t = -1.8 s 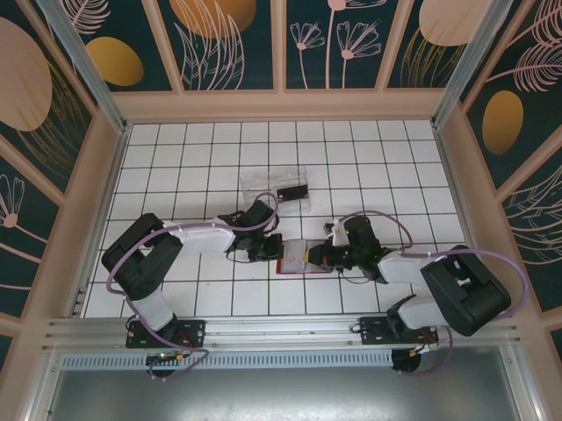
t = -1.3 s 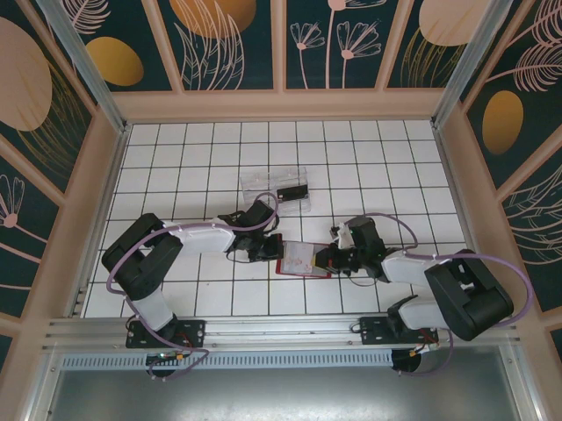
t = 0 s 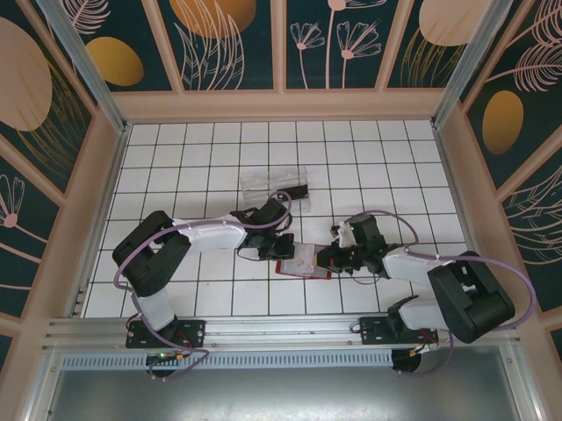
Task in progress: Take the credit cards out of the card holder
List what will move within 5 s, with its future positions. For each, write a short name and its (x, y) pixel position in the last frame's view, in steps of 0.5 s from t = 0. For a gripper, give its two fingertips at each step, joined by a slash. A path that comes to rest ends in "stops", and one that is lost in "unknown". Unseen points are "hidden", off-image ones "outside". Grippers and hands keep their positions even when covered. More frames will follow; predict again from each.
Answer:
white card with pink pattern: (304, 259) (309, 240) (314, 220) (311, 212) (297, 232) (290, 245) (288, 249) (287, 243) (288, 238) (286, 245) (285, 251)
robot's left gripper: (292, 254)/(292, 254) (292, 254)/(292, 254) (287, 248)/(288, 248) (274, 231)/(276, 232) (276, 213)/(284, 225) (282, 240)/(283, 248) (284, 247)/(284, 247) (280, 235)/(280, 235) (270, 224)/(270, 224) (272, 211)/(274, 232) (280, 235)/(281, 247)
robot's right gripper: (314, 263)/(314, 263) (321, 259)/(321, 259) (327, 234)/(327, 234) (320, 211)/(321, 211) (306, 239)/(306, 239) (298, 252)/(298, 251) (298, 256)/(298, 256) (303, 258)/(303, 238) (300, 248)/(300, 241) (296, 247)/(296, 246) (296, 255)/(296, 255)

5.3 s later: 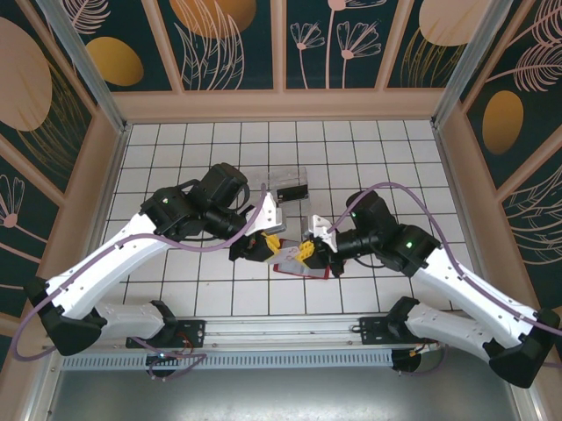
white card with pink pattern: (284, 254) (284, 255) (284, 255) (273, 231) (260, 191) (257, 184) (257, 193) (258, 197) (259, 197) (261, 200) (263, 200)
robot's left gripper: (278, 244)/(278, 251) (279, 248)/(279, 253) (280, 251)/(280, 252) (268, 233)/(268, 233) (259, 184)/(259, 184) (262, 178)/(262, 178) (259, 189)/(259, 189) (260, 192)/(260, 193) (264, 191)/(264, 192) (263, 195)/(263, 195) (259, 197)/(260, 203)
robot's right gripper: (296, 258)/(296, 258) (296, 260)/(296, 260) (297, 261)/(297, 260) (309, 254)/(311, 244) (314, 254)/(315, 246) stops

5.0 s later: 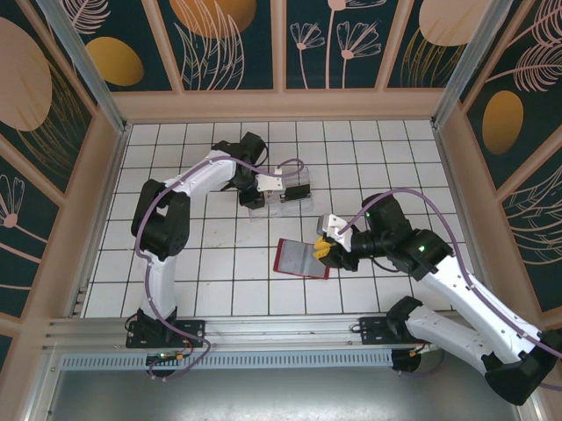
robot's left gripper: (259, 197)/(260, 203) (259, 176)/(261, 185) (259, 160)/(264, 169) (263, 185)/(269, 189) (256, 214)/(261, 214) (250, 213)/(256, 212) (247, 216)/(252, 216) (248, 218)/(253, 218) (249, 216)/(254, 216) (254, 215)/(259, 215) (276, 225)/(277, 225)
robot's right gripper: (314, 255)/(315, 248) (314, 256)/(314, 249) (314, 241)/(317, 235) (317, 231)/(323, 231) (293, 239)/(307, 239) (283, 246)/(301, 243) (282, 253)/(300, 248) (287, 257)/(305, 252) (295, 258)/(313, 253) (314, 260)/(333, 257) (327, 245)/(344, 248)

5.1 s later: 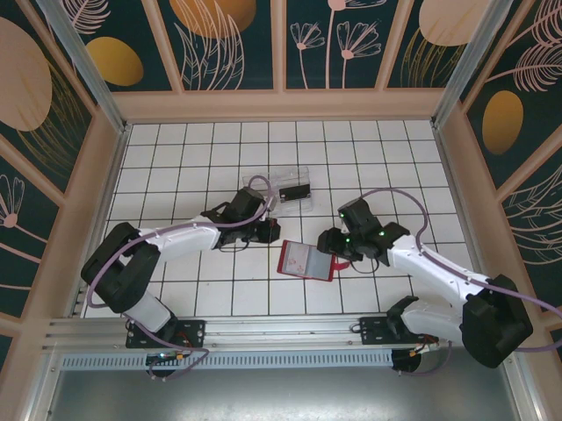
robot's left gripper: (279, 230)/(279, 230) (286, 250)/(286, 250) stops
robot's right gripper: (320, 247)/(333, 249) (306, 253)/(309, 254) (309, 260)/(312, 261) (314, 263)/(317, 264) (312, 264)/(315, 265) (311, 262)/(313, 263) (310, 262)/(313, 263) (309, 261)/(311, 262) (309, 261)/(310, 261) (313, 261)/(313, 261) (317, 263)/(317, 264)

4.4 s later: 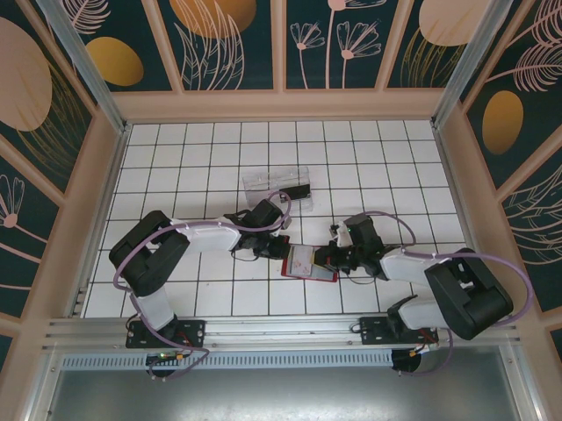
white card with pink pattern: (301, 261) (304, 261) (306, 262) (308, 262) (308, 262) (309, 262) (316, 262) (322, 253) (314, 229) (283, 210) (264, 199)
robot's left gripper: (288, 252)/(288, 252) (286, 253)/(286, 253) (302, 250)/(302, 250) (299, 257)/(300, 257) (298, 258)/(298, 258) (298, 257)/(298, 258) (297, 257)/(297, 257) (294, 244)/(294, 244) (286, 204)/(289, 205) (243, 198)/(248, 199) (207, 190)/(213, 190)
robot's right gripper: (312, 261)/(312, 261) (316, 263)/(317, 263) (317, 264)/(318, 264) (317, 264)/(318, 264) (313, 261)/(317, 262) (313, 261)/(315, 261) (321, 260)/(321, 260) (329, 250)/(329, 250) (320, 229)/(320, 229) (294, 210)/(294, 210) (278, 194)/(278, 194)

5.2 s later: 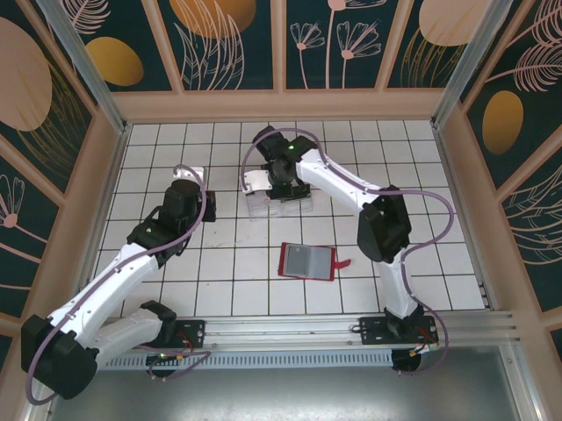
robot's left gripper: (200, 190)/(207, 190) (193, 186)/(201, 185) (193, 186)/(201, 185) (194, 186)/(201, 186) (197, 187)/(205, 188) (231, 203)/(236, 204) (244, 207)/(249, 207) (243, 205)/(248, 205) (243, 205)/(248, 205) (244, 205)/(249, 205) (250, 206)/(253, 206)
robot's right gripper: (270, 191)/(270, 191) (264, 196)/(264, 196) (263, 197)/(263, 197) (261, 196)/(259, 189) (270, 186)/(269, 178) (279, 192)/(282, 186) (294, 239)/(304, 234) (293, 256)/(312, 248) (291, 256)/(310, 248) (303, 262)/(323, 254) (327, 257)/(349, 255)

